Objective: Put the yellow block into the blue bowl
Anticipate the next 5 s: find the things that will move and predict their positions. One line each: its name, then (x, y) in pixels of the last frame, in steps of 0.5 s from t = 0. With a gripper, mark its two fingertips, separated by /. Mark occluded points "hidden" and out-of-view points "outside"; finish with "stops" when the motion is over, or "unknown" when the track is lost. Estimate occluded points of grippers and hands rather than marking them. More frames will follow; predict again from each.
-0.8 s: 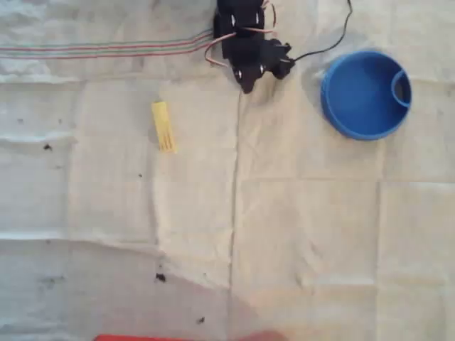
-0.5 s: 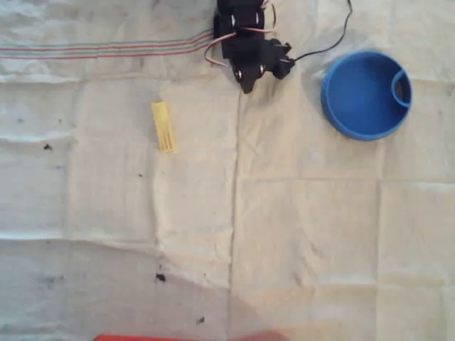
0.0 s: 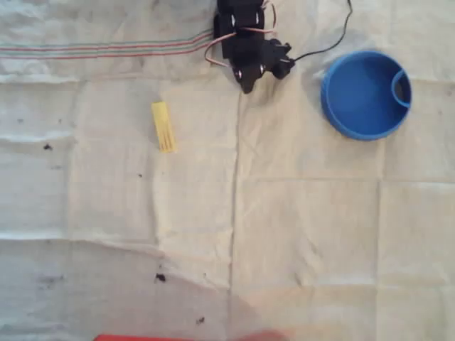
gripper: (246, 89)/(246, 89) (246, 89)/(246, 89) (246, 83)/(246, 83) (235, 113)/(235, 113) (174, 134)/(174, 134) (146, 117)/(146, 117) (163, 123)/(146, 129) (165, 124)/(139, 131) (179, 127)/(154, 136) (177, 124)/(153, 132) (173, 119)/(150, 125)

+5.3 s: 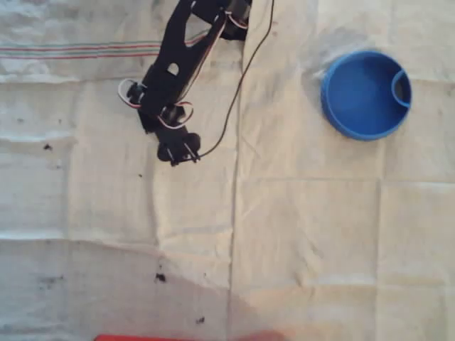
yellow block: hidden (237, 153) (297, 139) (354, 112) (366, 99) stops
gripper: (171, 121)/(165, 122) (183, 129)/(177, 132) (286, 141)/(284, 147) (355, 98)/(358, 104) (359, 93)/(362, 98) (363, 87)/(374, 100) (366, 82)/(366, 82) (359, 44)/(359, 44) (320, 26)/(320, 26) (278, 41)/(278, 41) (272, 63)/(272, 63)

